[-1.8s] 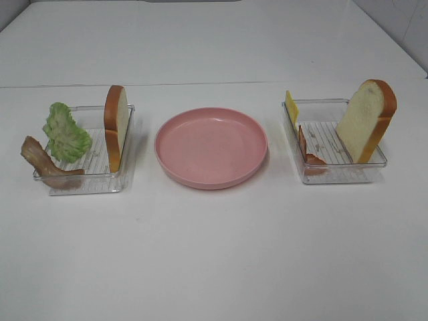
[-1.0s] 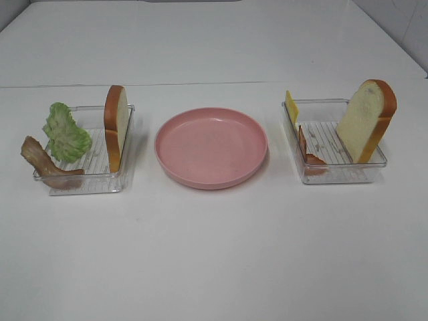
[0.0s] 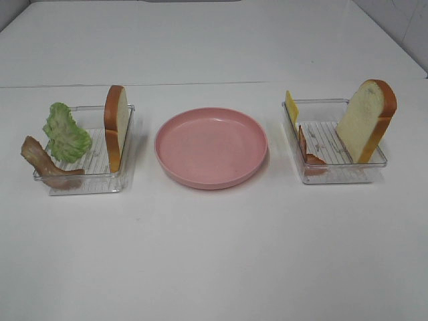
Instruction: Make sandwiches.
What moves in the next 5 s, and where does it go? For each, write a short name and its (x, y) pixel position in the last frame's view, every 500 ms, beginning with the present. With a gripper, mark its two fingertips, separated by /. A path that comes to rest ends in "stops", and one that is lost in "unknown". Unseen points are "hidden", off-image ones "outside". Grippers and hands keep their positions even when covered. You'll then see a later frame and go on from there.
white bread slice: (116, 128) (116, 128) (116, 128) (116, 128) (116, 128) (116, 128) (116, 128) (114, 130) (107, 97) (144, 85) (193, 97)
left black gripper: outside outside outside (2, 90)/(70, 86) (54, 87)/(119, 86) (78, 105)/(136, 108) (94, 116)/(134, 118) (102, 115)/(121, 118) (93, 78)/(110, 82) (127, 68)/(143, 69) (174, 87)/(188, 84)

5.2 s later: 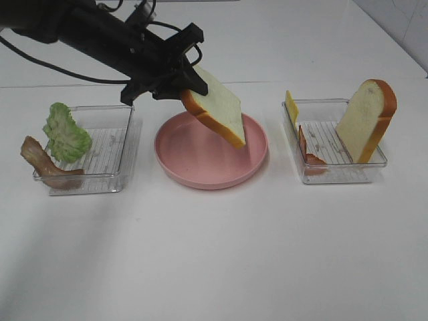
white bread slice: (214, 107) (225, 136) (227, 136) (219, 137) (211, 144) (209, 147) stops
left black gripper: (194, 100)/(207, 94) (203, 131)/(215, 125) (204, 133)/(216, 126) (193, 135)/(222, 117) (176, 128)/(215, 112) (161, 115)/(204, 104) (118, 90)/(160, 90) (47, 67)/(94, 65) (9, 92)/(58, 91) (21, 118)/(63, 118) (36, 122)/(68, 122)

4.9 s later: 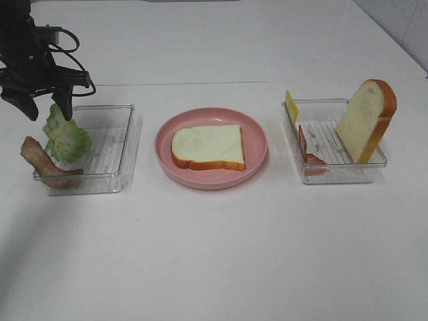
green lettuce leaf: (66, 134) (66, 135) (69, 123) (90, 82) (167, 66) (208, 84) (226, 124) (222, 143) (219, 146) stops
left black gripper: (34, 120)/(68, 120) (43, 125)/(65, 125) (56, 112)/(60, 111) (82, 72)/(86, 71) (159, 57)/(163, 55) (199, 75)/(203, 72) (215, 114)/(219, 112) (200, 131)/(215, 127) (164, 113)/(198, 110) (109, 90)/(155, 94) (77, 77)/(127, 80)

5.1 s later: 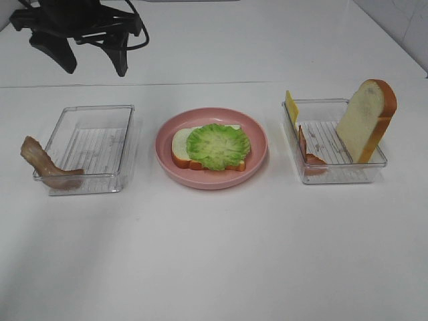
brown bacon strip: (49, 167) (49, 167) (49, 167) (49, 167) (49, 167) (51, 166) (53, 164) (94, 102) (175, 70) (225, 104) (236, 123)
left black gripper: (71, 74)/(122, 76) (47, 102)/(98, 103) (24, 131)/(74, 130) (3, 158)/(52, 155) (12, 161)/(52, 160) (25, 157)/(47, 156) (37, 150)/(42, 150) (83, 89)/(87, 87) (165, 57)/(169, 54) (218, 91)/(222, 88) (228, 115)/(232, 111)

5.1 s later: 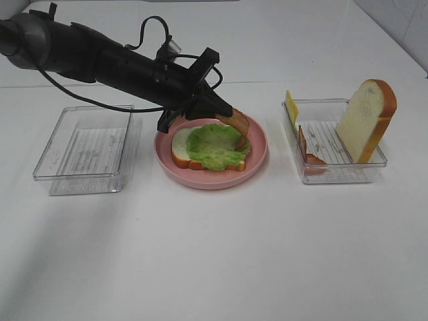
brown bacon strip: (236, 124) (218, 127) (208, 134) (204, 141) stops
left black gripper: (228, 117)/(232, 114) (205, 117)/(209, 113) (184, 124)/(200, 113) (153, 121)/(187, 104) (103, 77)/(146, 69) outside outside outside outside outside outside

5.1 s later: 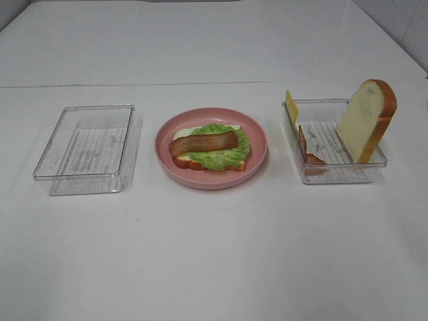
reddish bacon strip: (310, 154) (310, 154) (310, 154) (310, 154) (310, 154) (312, 152) (312, 120) (251, 103) (190, 85) (183, 109) (185, 118)
right black gripper: outside (372, 111)/(402, 115) (303, 116)/(347, 118) (285, 132)/(324, 134) (294, 149)/(315, 148) (303, 147)/(306, 146) (310, 113)/(313, 114) (249, 91)/(253, 93) (189, 69)/(193, 72) (182, 95)/(185, 98) (189, 112)/(192, 116)

